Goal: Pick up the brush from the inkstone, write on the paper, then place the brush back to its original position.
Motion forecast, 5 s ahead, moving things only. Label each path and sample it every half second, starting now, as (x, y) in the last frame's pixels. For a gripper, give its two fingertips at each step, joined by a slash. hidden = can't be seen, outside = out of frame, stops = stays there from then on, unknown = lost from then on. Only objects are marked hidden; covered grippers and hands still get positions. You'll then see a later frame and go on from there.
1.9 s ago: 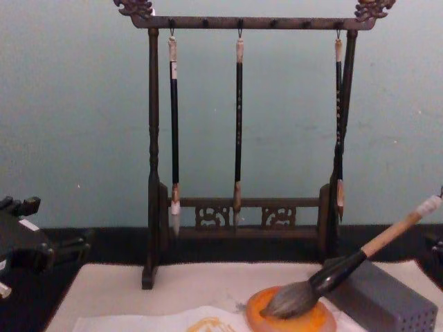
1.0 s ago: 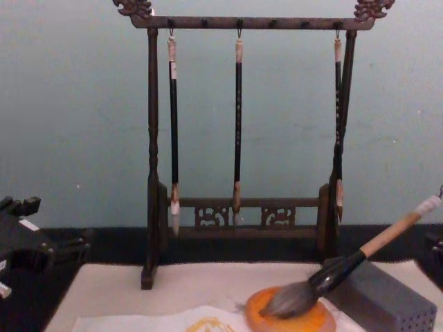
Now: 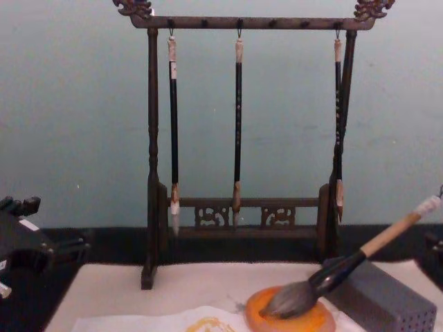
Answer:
robot's right gripper: (429, 235)/outside (429, 235)/outside (429, 235)/outside (429, 234)/outside (425, 221)/outside (410, 208)/outside (393, 208)/(427, 243) (383, 200)/(413, 238) (385, 203)/(415, 243) (386, 205)/(413, 241) (392, 213)/(406, 232)

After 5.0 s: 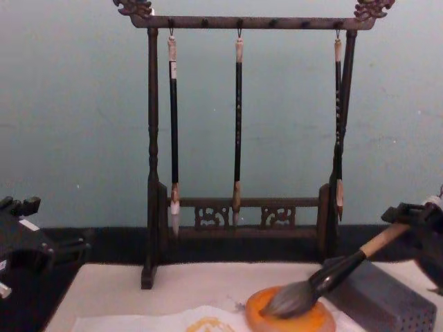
large calligraphy brush with wooden handle: (351, 261) (351, 261) (351, 246) (349, 211) (356, 189) (371, 187) (381, 190) (388, 204) (383, 225) (378, 244) (374, 241)
robot's right gripper: (392, 213)/(406, 232) (398, 219)/(403, 227) (399, 213)/(404, 221) (392, 160)/(398, 167) (386, 126)/(394, 129) (392, 122)/(402, 120) (395, 129)/(405, 125) (396, 149)/(407, 143) (386, 175)/(396, 166) (378, 199)/(388, 189) (373, 199)/(383, 188)

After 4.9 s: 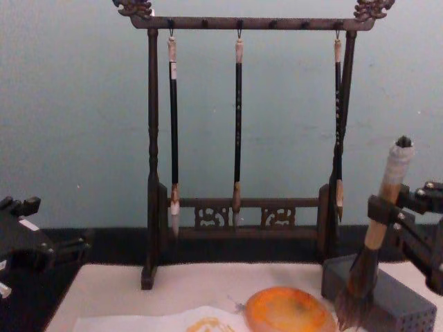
large calligraphy brush with wooden handle: (374, 239) (373, 252) (372, 264) (372, 261) (357, 270) (333, 277) (314, 269) (324, 230) (351, 200) (352, 207) (346, 223)
robot's right gripper: (374, 197)/(384, 186) (371, 208)/(380, 196) (368, 222)/(377, 211) (373, 214)/(383, 202) (362, 219)/(371, 207) (337, 226)/(346, 214) (315, 222)/(324, 210) (330, 179)/(340, 171) (373, 140)/(382, 138) (388, 148)/(394, 152) (385, 175)/(390, 181)

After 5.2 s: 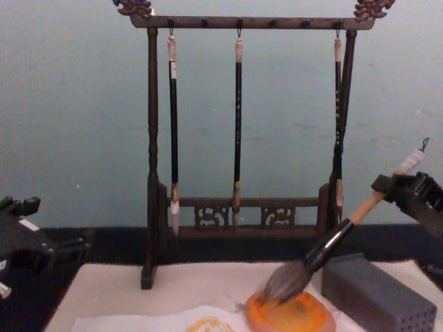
large calligraphy brush with wooden handle: (343, 229) (346, 234) (351, 240) (348, 247) (348, 253) (348, 255) (347, 258) stops
robot's right gripper: (383, 181)/(388, 188) (386, 191)/(390, 197) (394, 193)/(398, 200) (391, 201)/(395, 207) (390, 207)/(395, 214) (391, 210)/(396, 217) (386, 204)/(397, 221) (381, 195)/(402, 228) (383, 194)/(406, 230) (412, 199)/(439, 235) (393, 203)/(442, 205)

